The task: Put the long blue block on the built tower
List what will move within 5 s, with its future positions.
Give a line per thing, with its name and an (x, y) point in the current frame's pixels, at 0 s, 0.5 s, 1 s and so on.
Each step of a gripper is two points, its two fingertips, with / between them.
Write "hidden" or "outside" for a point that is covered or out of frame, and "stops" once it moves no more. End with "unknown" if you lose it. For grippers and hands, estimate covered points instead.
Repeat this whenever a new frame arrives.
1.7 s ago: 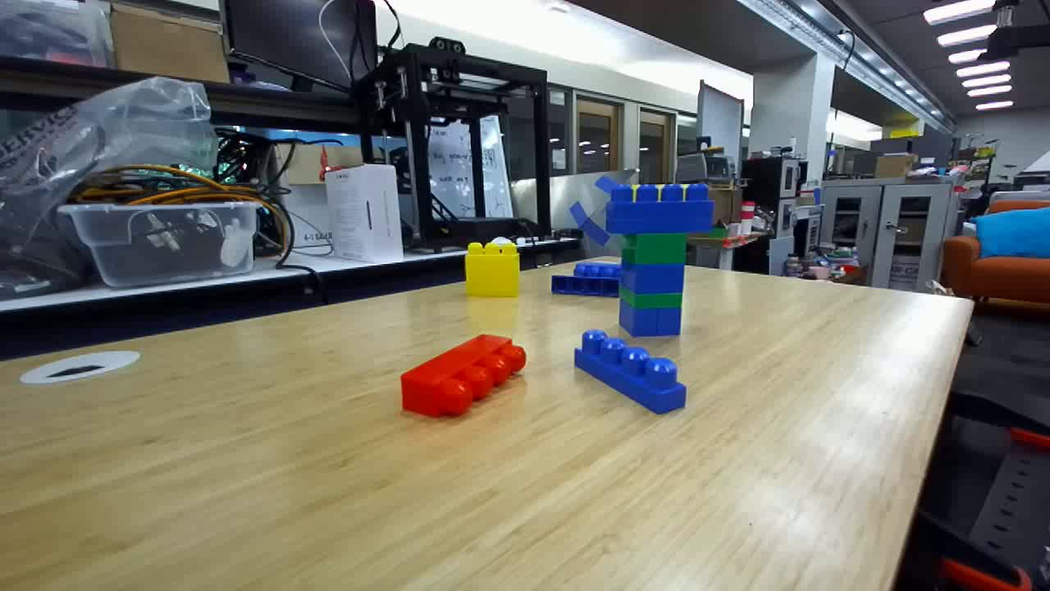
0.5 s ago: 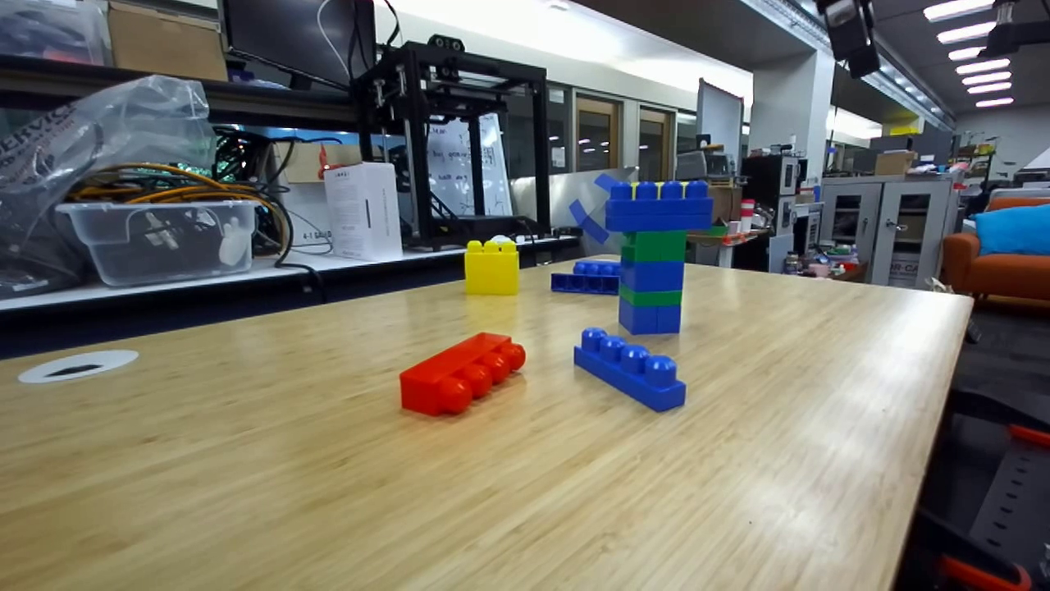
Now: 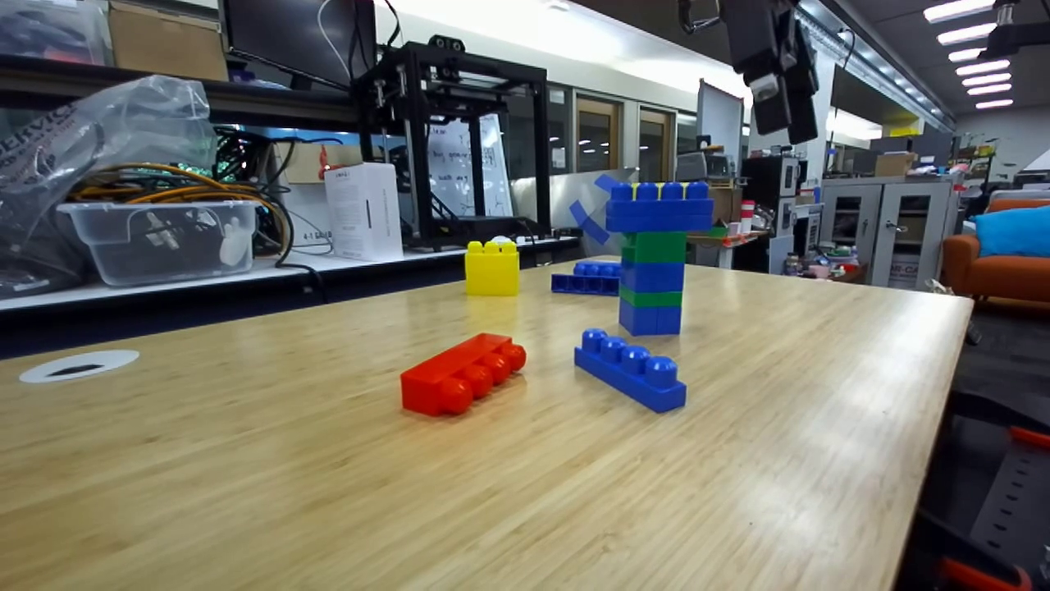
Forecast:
gripper: (800, 143)/(776, 133) (763, 188)/(727, 176) (727, 246)/(674, 245) (725, 275)/(665, 278) (724, 275)/(664, 277) (721, 281)/(659, 284) (714, 327)/(646, 338) (711, 368)/(634, 385) (703, 379)/(623, 397) (708, 388)/(631, 415) (710, 393)/(637, 424)

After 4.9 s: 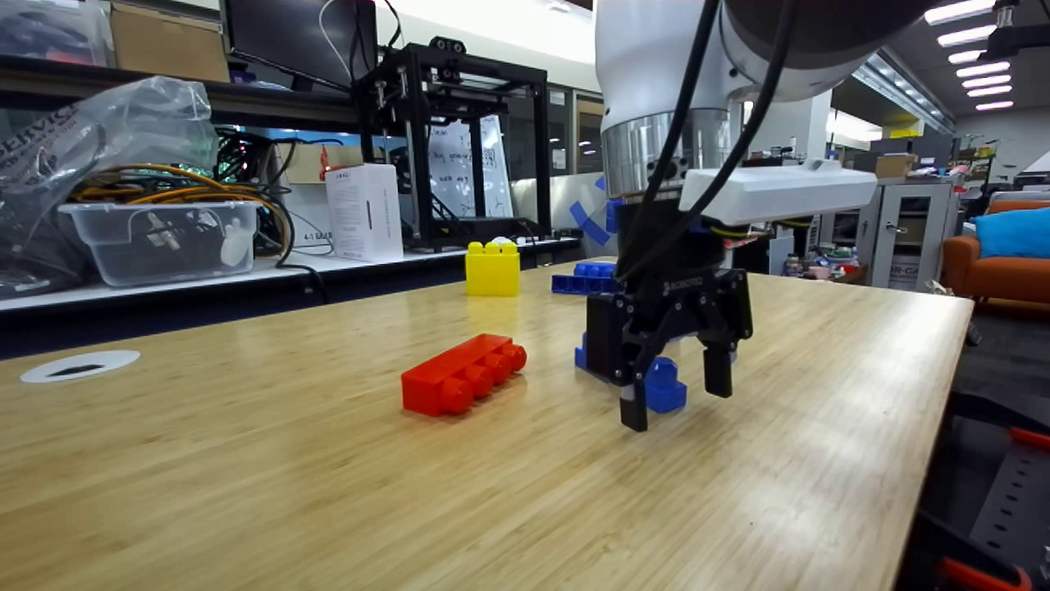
long blue block: (630, 371) (629, 372) (629, 372) (622, 357) (611, 284) (616, 190) (638, 139) (659, 100) (673, 109) (676, 127) (658, 160)
gripper: (711, 394)/(636, 425) (703, 385)/(630, 412) (683, 397)/(640, 411) (668, 395)/(640, 404) (659, 323)/(630, 333) (670, 182)/(640, 186) (691, 112)/(664, 110) (700, 112)/(672, 110) (711, 121)/(682, 118) (713, 140)/(685, 138) (687, 176)/(659, 173)

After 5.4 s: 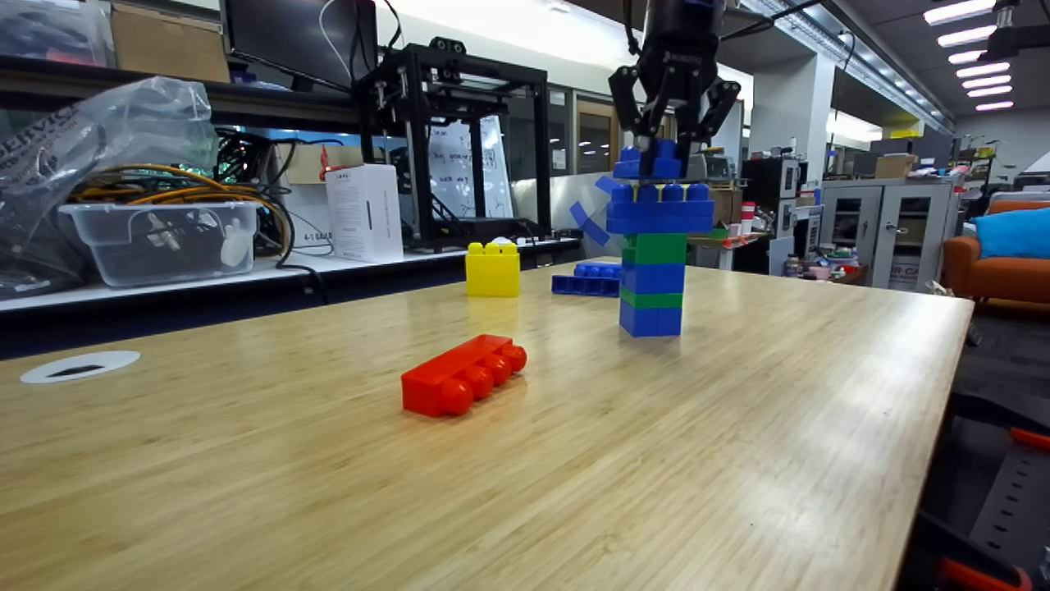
long blue block: (646, 163) (654, 170) (653, 176) (652, 165) (652, 154) (652, 144) (666, 131) (659, 136) (654, 141) (652, 150) (649, 166)
gripper: (675, 177)/(648, 174) (681, 183)/(654, 181) (678, 192)/(651, 190) (661, 199)/(634, 198) (656, 195)/(628, 194) (680, 163)/(649, 163) (705, 146)/(675, 143) (687, 158)/(657, 152) (679, 153)/(649, 147) (676, 170)/(645, 166) (668, 184)/(637, 181)

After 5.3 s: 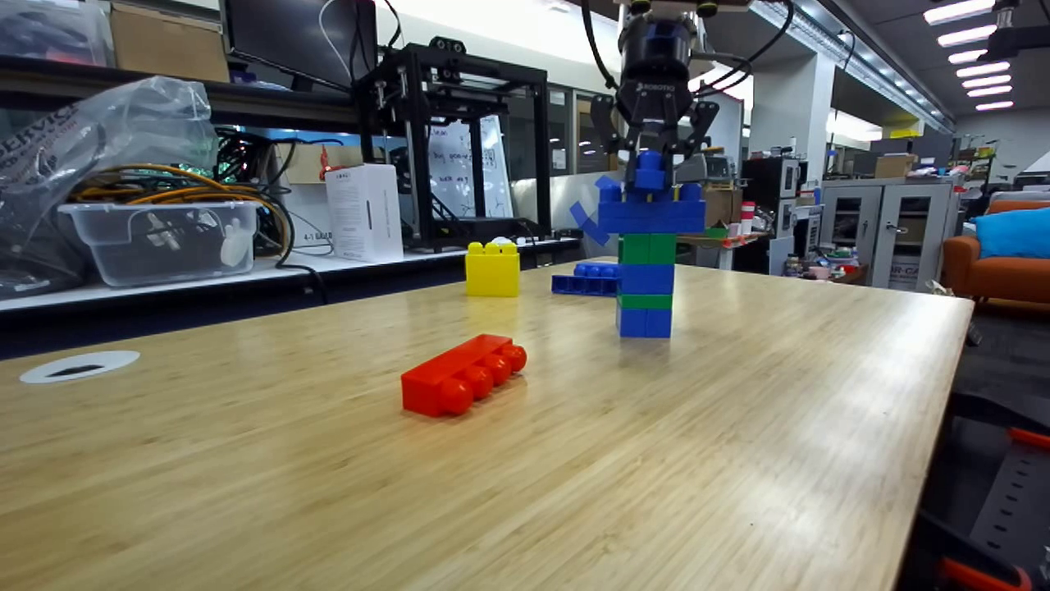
gripper: (664, 191)/(633, 189) (650, 195)/(620, 193) (653, 195)/(622, 194) (662, 195)/(631, 195) (685, 195)/(635, 196) (709, 179)/(626, 184) (719, 121)/(633, 126) (715, 73)/(638, 75) (673, 116)/(609, 113) (649, 154)/(619, 153) (635, 157)/(634, 157)

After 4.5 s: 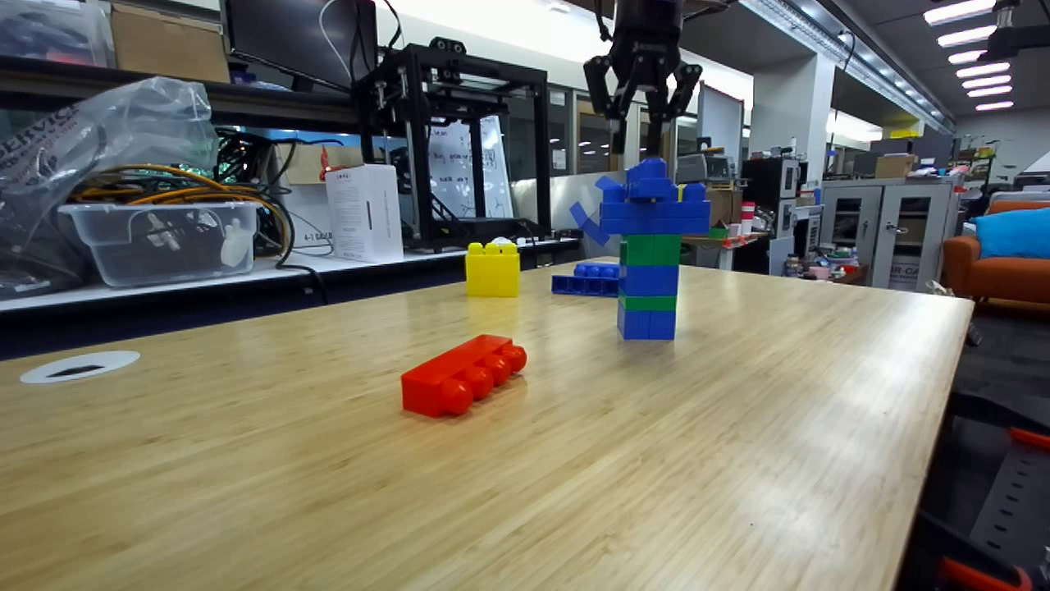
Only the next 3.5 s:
gripper: (650, 153)/(618, 152) (635, 157)/(634, 157) (640, 166)/(639, 166) (639, 167)/(639, 167) (648, 143)/(647, 143) (687, 71)/(686, 71) (731, 67)/(731, 67) (775, 88)/(768, 80)

